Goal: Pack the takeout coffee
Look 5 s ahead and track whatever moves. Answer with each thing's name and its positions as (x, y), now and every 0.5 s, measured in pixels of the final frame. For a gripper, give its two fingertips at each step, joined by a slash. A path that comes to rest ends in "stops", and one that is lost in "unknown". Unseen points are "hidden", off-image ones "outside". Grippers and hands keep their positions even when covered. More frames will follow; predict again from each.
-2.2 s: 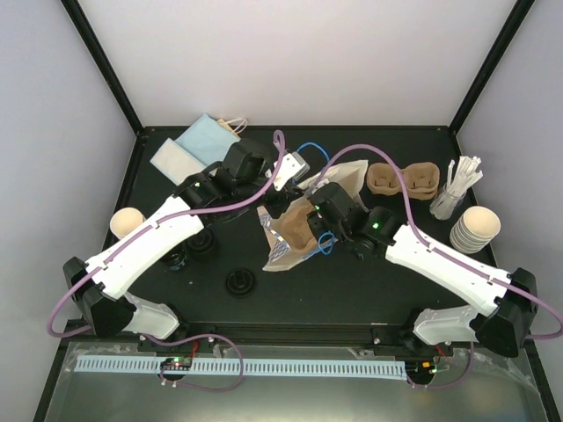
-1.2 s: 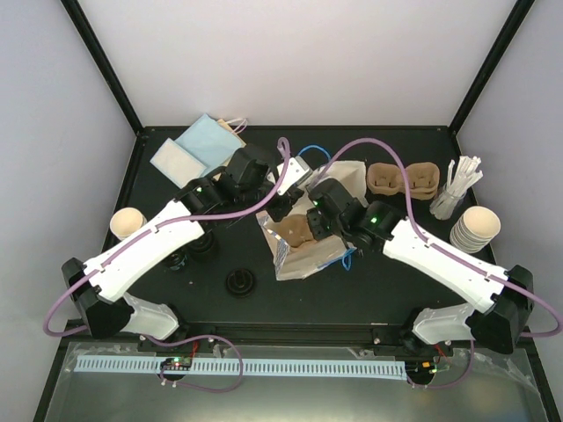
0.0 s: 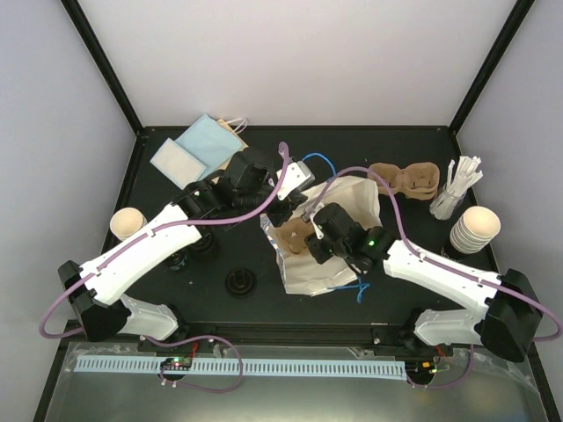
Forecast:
checkered paper bag with blue handles: (322, 233) (321, 235) (319, 238) (313, 245) (315, 252) (313, 255) (310, 259) (308, 265) (308, 269) stops
brown pulp cup carrier: (310, 229) (309, 232) (310, 230) (309, 235) (310, 239) (311, 242) (311, 245) (310, 248) stops
left gripper: (286, 218)/(289, 215) (282, 221)/(285, 218) (269, 227)/(273, 224) (268, 232)/(272, 229) (266, 238)/(269, 235) (265, 240)/(268, 237) (264, 242)/(267, 238) (262, 244)/(265, 241) (261, 249)/(265, 245) (263, 254)/(266, 251) (262, 256)/(265, 252)
right gripper: (306, 240)/(311, 236) (304, 246)/(308, 241) (308, 248)/(313, 243) (300, 247)/(305, 242) (295, 247)/(300, 242) (297, 249)/(301, 244) (298, 255)/(303, 250) (296, 262)/(300, 258) (293, 264)/(298, 260) (291, 263)/(295, 258) (290, 261)/(294, 256)

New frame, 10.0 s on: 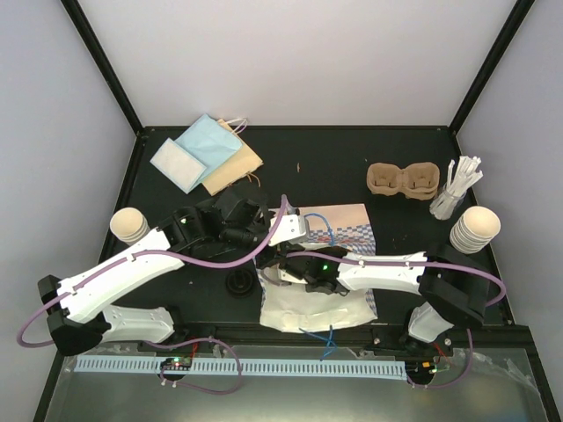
checkered paper bag with blue handles: (318, 268) (318, 263) (318, 264) (318, 271) (320, 268) (315, 253) (307, 232) (302, 218) (300, 213) stops
brown pulp cup carrier: hidden hidden (323, 256) (312, 261) (315, 259) (309, 261) (313, 250) (314, 237) (312, 230) stops
left gripper: (267, 264)/(270, 260) (270, 260)/(273, 256) (271, 258)/(274, 254) (276, 249)/(280, 245) (275, 245)/(279, 241) (275, 226)/(278, 223) (283, 200)/(286, 196) (285, 182)/(286, 177) (257, 187)/(259, 176) (214, 204)/(218, 186) (214, 251)/(211, 228)
right gripper: (291, 258)/(296, 254) (291, 256)/(296, 252) (291, 256)/(296, 251) (290, 258)/(296, 253) (293, 258)/(301, 251) (304, 264)/(311, 252) (323, 236)/(321, 219) (350, 217)/(343, 190) (365, 221)/(363, 189) (369, 230)/(373, 202) (368, 248)/(374, 221)

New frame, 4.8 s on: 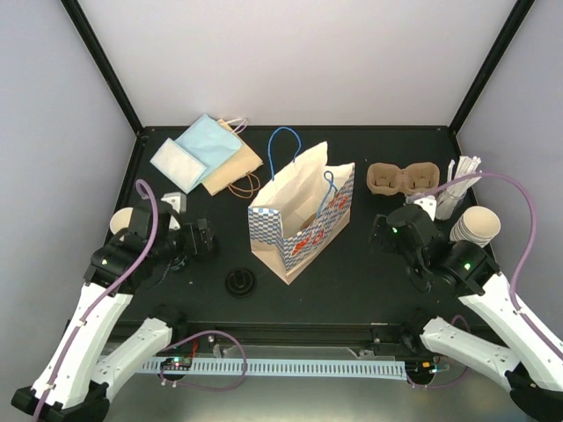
left gripper: (214, 247)/(210, 225) (214, 258)/(211, 235) (215, 259)/(213, 236) (198, 257)/(201, 235) (180, 254)/(189, 234) (168, 256)/(183, 235) (162, 256)/(179, 236) stops
right gripper: (370, 244)/(376, 216) (364, 257)/(370, 229) (356, 260)/(359, 233) (358, 260)/(360, 233) (359, 260)/(361, 232) stops

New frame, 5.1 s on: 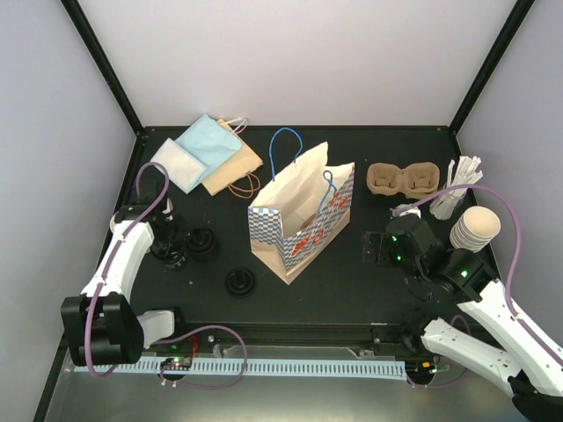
left gripper: (162, 256)/(179, 236) (160, 255)/(179, 236) (156, 256)/(183, 235) (158, 257)/(187, 236) (162, 257)/(191, 236) (164, 257)/(192, 236) (165, 258)/(193, 237) (162, 256)/(190, 236) (156, 253)/(186, 232) (156, 253)/(184, 231) (155, 252)/(181, 230)
right gripper: (362, 260)/(365, 233) (362, 260)/(365, 233) (362, 260)/(365, 233) (361, 261)/(361, 235) (357, 263)/(351, 240) (352, 272)/(338, 244) stops

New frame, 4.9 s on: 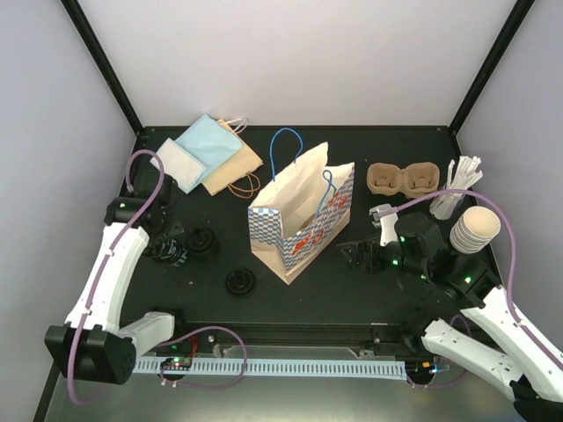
checkered paper bag with blue handles: (300, 212) (300, 212) (300, 212) (300, 212) (297, 210) (278, 198) (268, 192) stops
black paper cup with white lettering: (168, 251) (184, 244) (215, 250) (235, 275) (234, 274) (233, 274) (233, 276) (261, 279) (305, 255) (326, 248) (346, 243)
left gripper: (156, 253)/(182, 230) (172, 250)/(187, 225) (208, 265)/(214, 235) (225, 285)/(235, 261) (224, 284)/(234, 259) (222, 285)/(231, 260) (222, 286)/(232, 262) (253, 291)/(269, 267) (307, 269)/(321, 247) (330, 262)/(338, 239) (351, 256)/(353, 232)
right gripper: (351, 272)/(337, 244) (350, 271)/(336, 244) (348, 270)/(339, 246) (344, 271)/(349, 247) (329, 262)/(336, 241) (305, 243)/(312, 226) (302, 233)/(307, 218) (329, 240)/(335, 216) (351, 247)/(349, 222) (361, 251)/(361, 225) (371, 255)/(373, 229)

